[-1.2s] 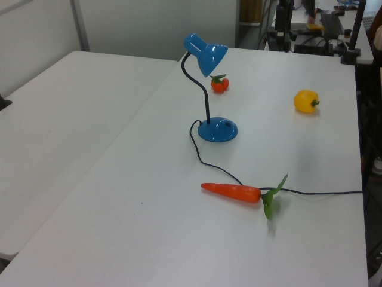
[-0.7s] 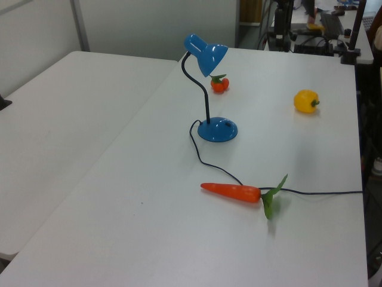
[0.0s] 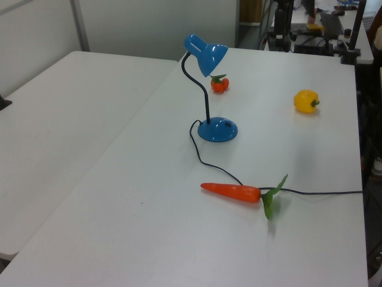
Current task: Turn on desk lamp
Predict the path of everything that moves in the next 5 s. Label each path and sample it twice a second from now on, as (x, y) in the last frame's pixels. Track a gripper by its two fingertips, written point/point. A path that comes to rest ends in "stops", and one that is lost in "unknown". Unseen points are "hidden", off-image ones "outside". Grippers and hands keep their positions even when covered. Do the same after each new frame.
gripper: (284, 35)/(279, 46) (284, 35)/(279, 46) (284, 35)/(279, 46) (283, 39)/(280, 47) (281, 47)/(281, 47) (267, 77)/(267, 77) (260, 103)/(260, 103) (242, 115)/(242, 115) (234, 117)/(234, 117) (229, 120)/(229, 120) (228, 121)/(228, 121)

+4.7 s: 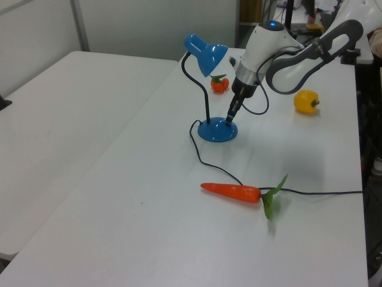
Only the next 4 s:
gripper: (229, 120)/(229, 121) (228, 121)/(228, 121) (227, 122)/(227, 122) (226, 122)/(226, 122) (224, 122)/(224, 122) (236, 121)/(236, 121) (263, 98)/(263, 98) (279, 53)/(279, 53) (285, 38)/(282, 45)

